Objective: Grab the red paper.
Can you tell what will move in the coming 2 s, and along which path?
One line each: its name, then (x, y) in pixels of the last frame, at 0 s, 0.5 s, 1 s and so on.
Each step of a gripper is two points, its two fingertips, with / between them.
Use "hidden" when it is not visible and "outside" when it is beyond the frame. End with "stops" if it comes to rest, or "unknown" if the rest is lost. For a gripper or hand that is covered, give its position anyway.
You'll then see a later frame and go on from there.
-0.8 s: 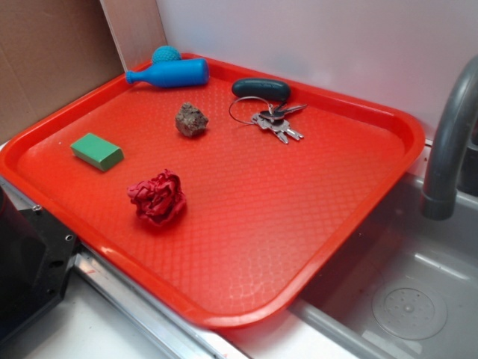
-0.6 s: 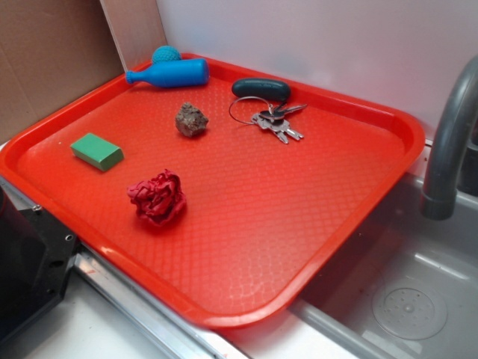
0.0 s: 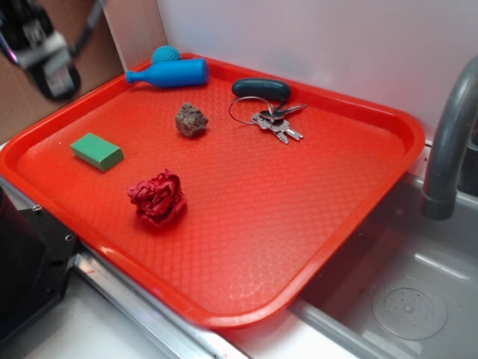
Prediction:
crumpled red paper: (157, 197) (157, 197) (165, 208) (167, 216) (164, 216)
robot's right gripper: (43, 65)/(72, 90) (130, 137)/(157, 171) (177, 189)/(199, 225) (183, 211)/(201, 247) (182, 213)/(197, 241)

